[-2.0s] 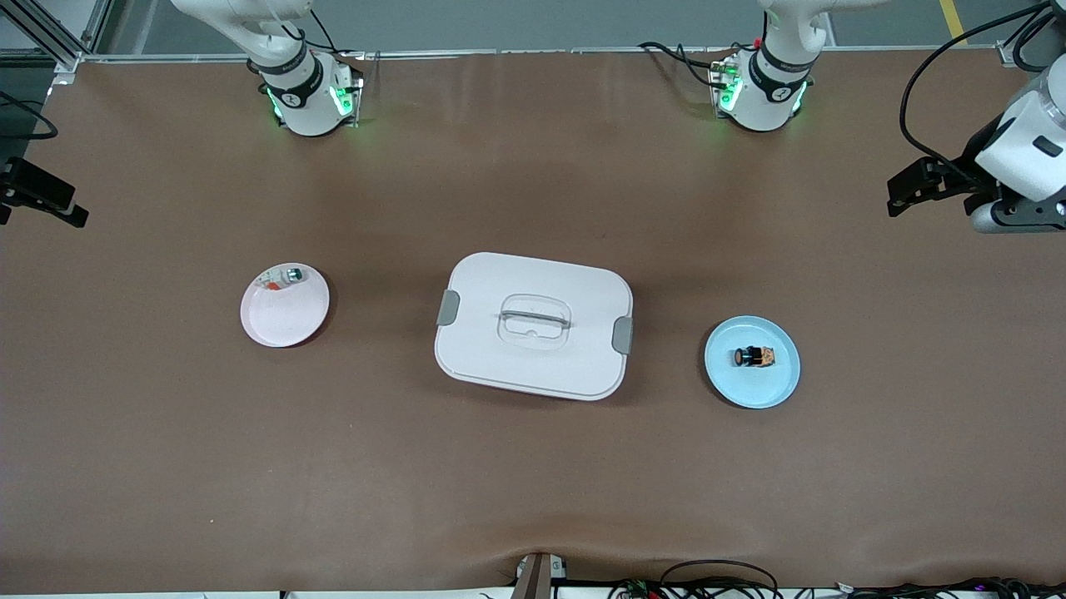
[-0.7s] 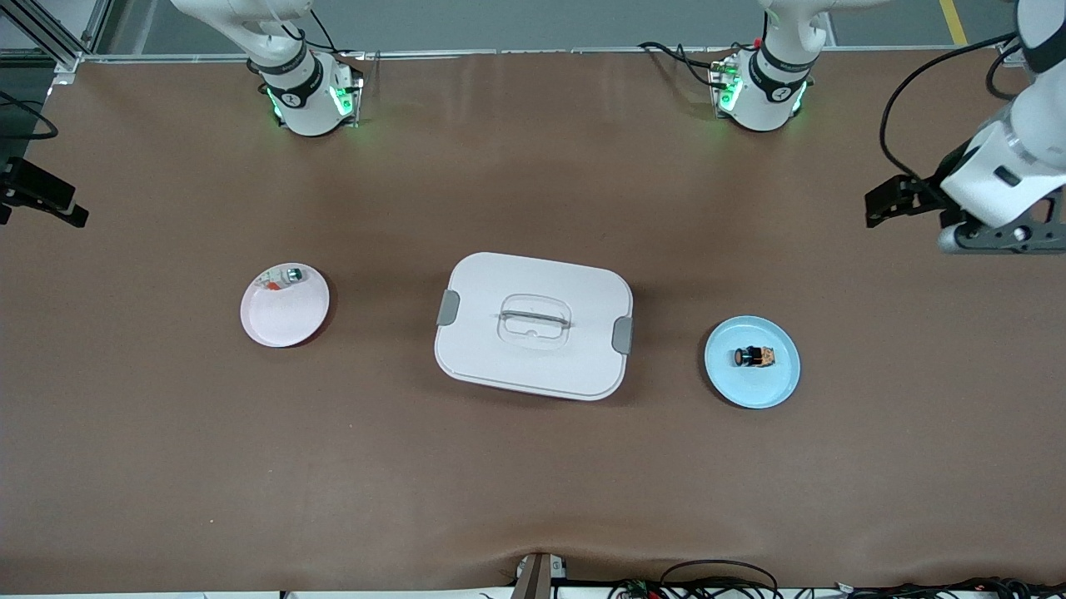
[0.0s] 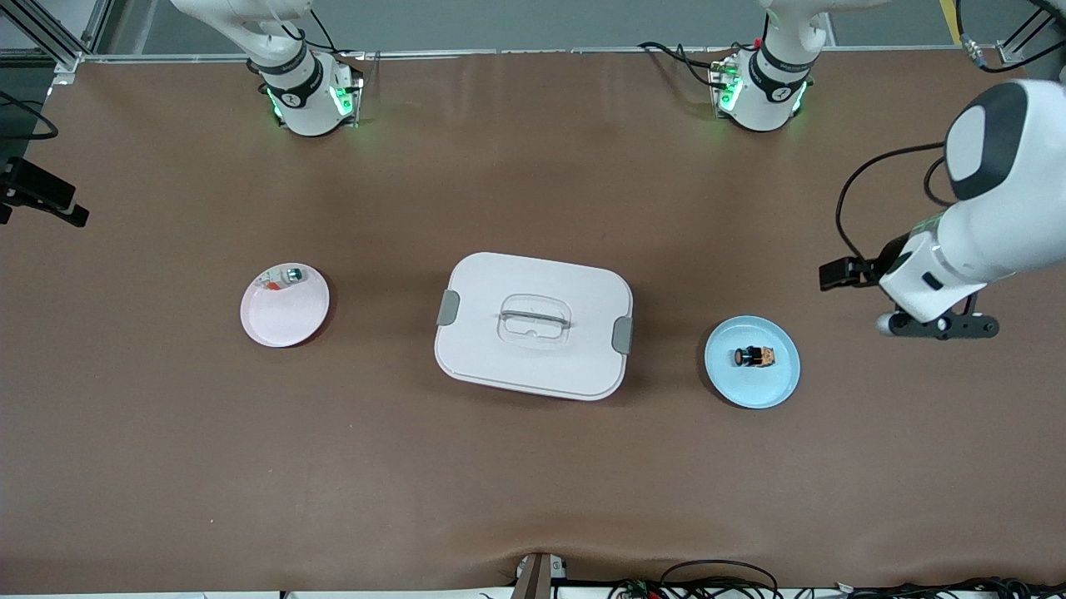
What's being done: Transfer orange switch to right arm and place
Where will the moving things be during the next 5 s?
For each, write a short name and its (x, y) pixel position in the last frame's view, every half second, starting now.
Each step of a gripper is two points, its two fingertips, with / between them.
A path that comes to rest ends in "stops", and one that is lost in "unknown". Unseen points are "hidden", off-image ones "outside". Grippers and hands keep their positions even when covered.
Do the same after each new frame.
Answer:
robot's left gripper: (824, 285)/(883, 286) (792, 325)/(845, 328) (754, 340)/(804, 345) (744, 346)/(791, 351) (740, 349)/(785, 354) (734, 358)/(777, 362) (730, 355)/(773, 359) (731, 354)/(773, 358) (731, 354)/(773, 357) (735, 355)/(766, 358) (742, 358)/(775, 360)

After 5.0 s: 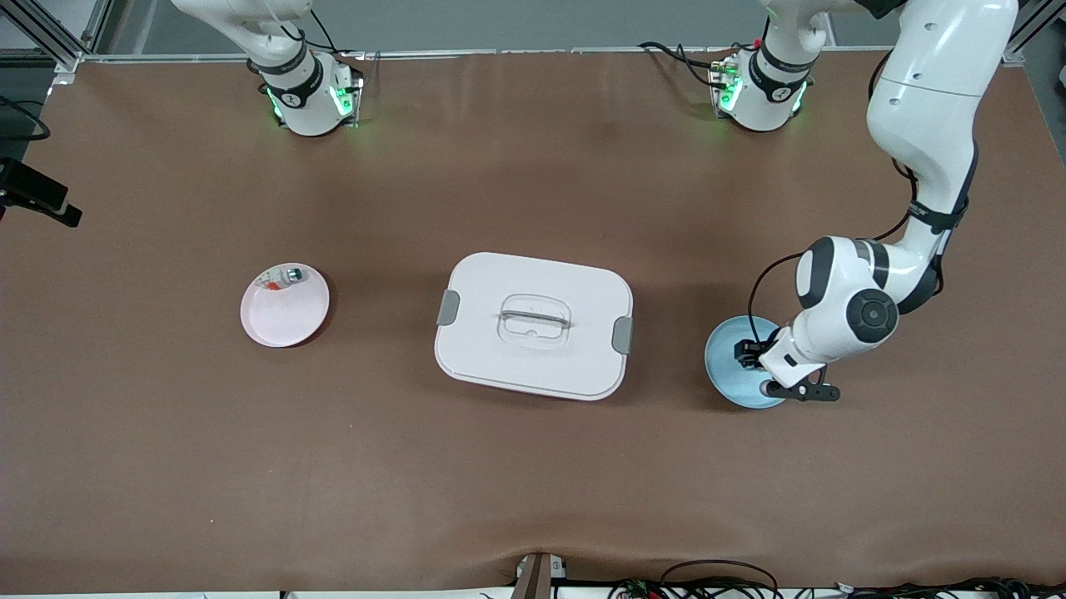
orange and black switch: (755, 354) (774, 341) (730, 283) (684, 225) (633, 175) (562, 156) (499, 154) (459, 161) (448, 161) stops
robot's left gripper: (742, 358)/(774, 360) (763, 338)/(798, 339) (771, 293)/(808, 289) (716, 228)/(753, 219) (612, 177)/(647, 162) (533, 173)/(557, 142) (483, 191)/(497, 152) (440, 197)/(454, 159) stops
robot's right gripper: (4, 216)/(76, 220) (4, 216)/(76, 220) (4, 216)/(76, 220) (11, 219)/(83, 218) (10, 218)/(82, 219) (12, 217)/(83, 220) (20, 218)/(90, 221) (131, 224)/(184, 213) (258, 206)/(303, 197) (345, 186)/(389, 174) (405, 173)/(449, 155)

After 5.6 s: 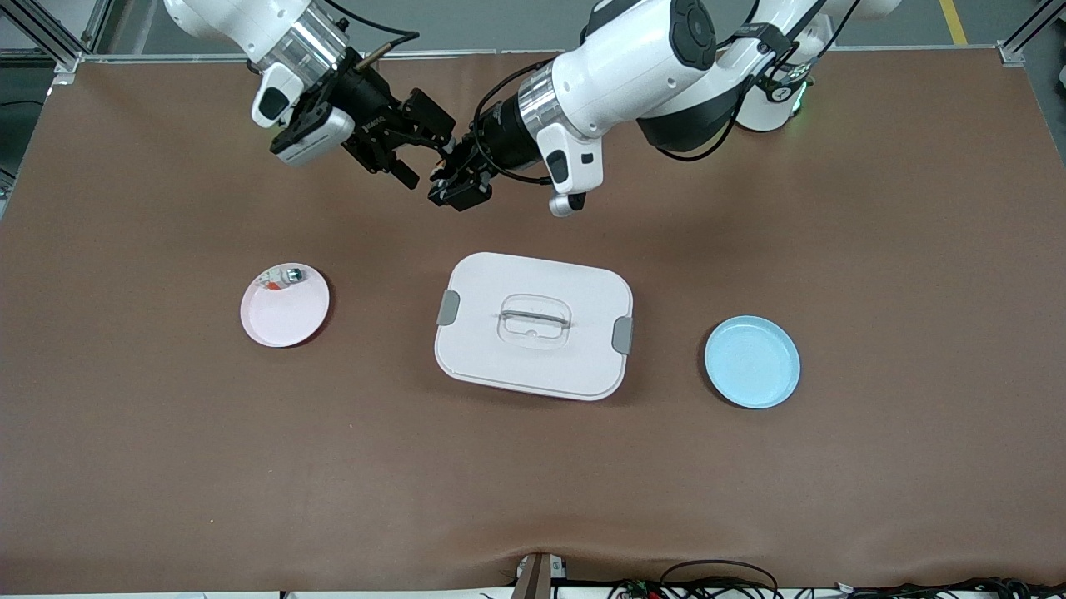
orange and black switch: (448, 161) (446, 161) (443, 158) (437, 157) (436, 160) (435, 164) (430, 184) (365, 204) (298, 224) (246, 246) (242, 268)
robot's left gripper: (433, 198)/(447, 161) (432, 197)/(445, 160) (428, 193)/(442, 156) (427, 192)/(441, 155) (427, 192)/(441, 154) (428, 196)/(447, 147) (445, 212)/(460, 161) (464, 238)/(479, 189) (507, 275)/(526, 230) (588, 327)/(606, 284) (663, 360)/(690, 326)
robot's right gripper: (419, 184)/(463, 167) (415, 189)/(459, 172) (425, 190)/(458, 177) (439, 183)/(456, 176) (439, 183)/(456, 176) (439, 184)/(456, 177) (432, 188)/(450, 177) (366, 214)/(383, 199) (283, 235)/(297, 218) (238, 258)/(248, 239) (238, 280)/(247, 263)

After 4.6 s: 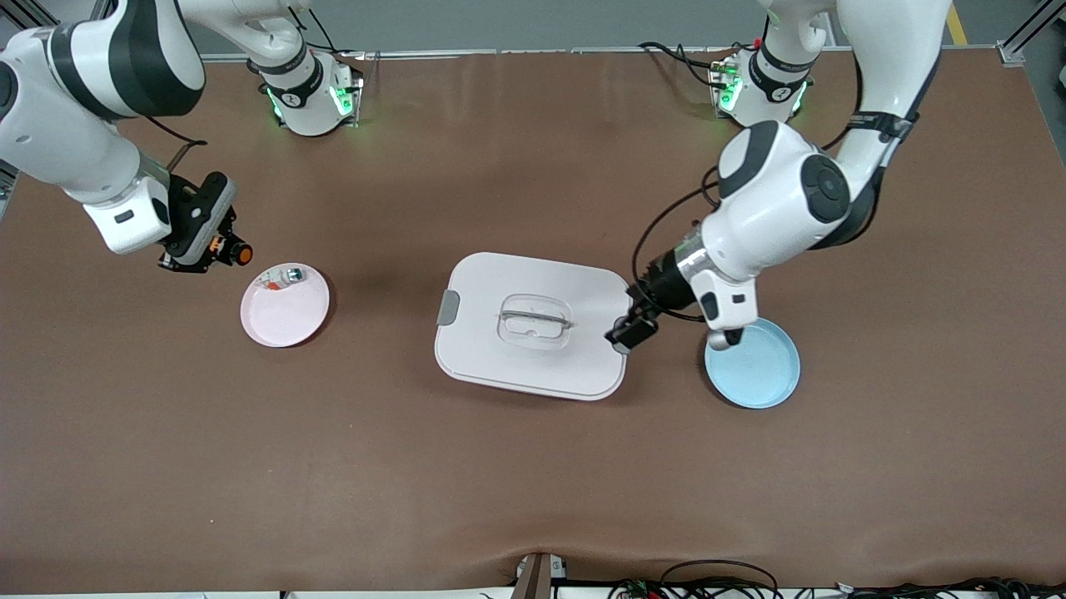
orange and black switch: (232, 251) (246, 272) (261, 289) (275, 303) (282, 308) stops
robot's left gripper: (609, 338)/(628, 296) (676, 363)/(707, 333) (727, 370)/(766, 351) (766, 362)/(817, 359) (822, 350)/(878, 349) (864, 340)/(927, 337) (889, 329)/(956, 325) (901, 319)/(969, 314) (905, 320)/(973, 314) (889, 321)/(958, 314) (911, 302)/(978, 295)
robot's right gripper: (228, 263)/(239, 245) (242, 283)/(251, 267) (258, 299)/(266, 283) (276, 315)/(282, 300) (282, 317)/(287, 302) (284, 321)/(288, 306) (286, 324)/(290, 309) (280, 334)/(290, 301) (276, 335)/(286, 293) (258, 324)/(272, 280) (235, 302)/(260, 260)

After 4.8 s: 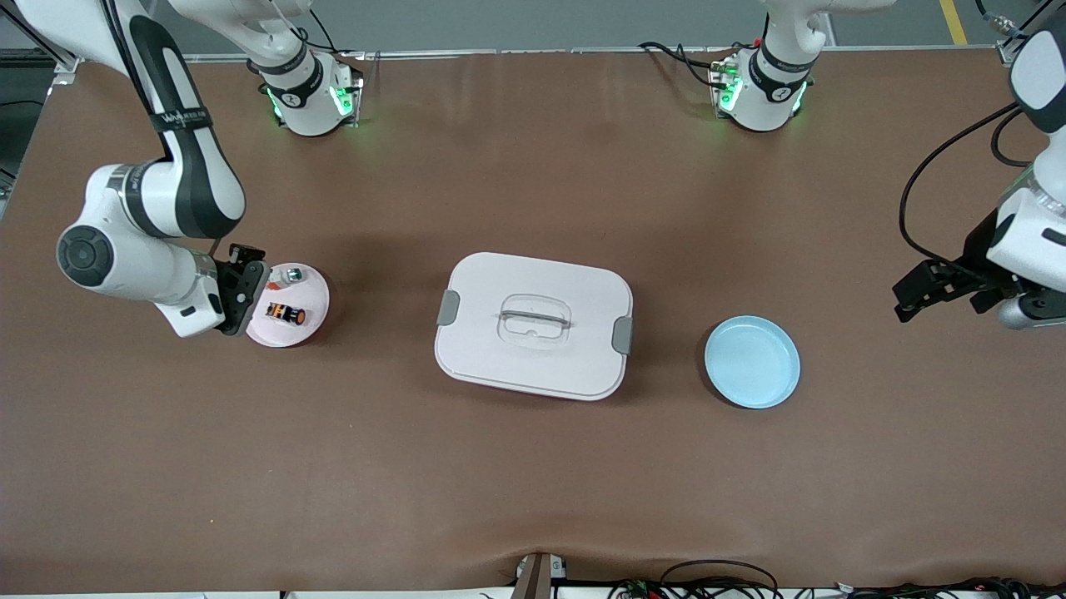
robot's left gripper: (902, 316)/(971, 308) (915, 273)/(983, 268) (893, 240)/(962, 238) (901, 221)/(970, 220) (903, 227)/(975, 225) (893, 231)/(963, 229) stops
robot's right gripper: (246, 314)/(265, 270) (219, 284)/(249, 244) (170, 263)/(207, 225) (146, 262)/(195, 235) (127, 262)/(182, 243) (105, 263)/(163, 248) (64, 255)/(127, 253) (40, 238)/(109, 235) (35, 230)/(103, 228) (23, 224)/(95, 221) (29, 215)/(102, 210)

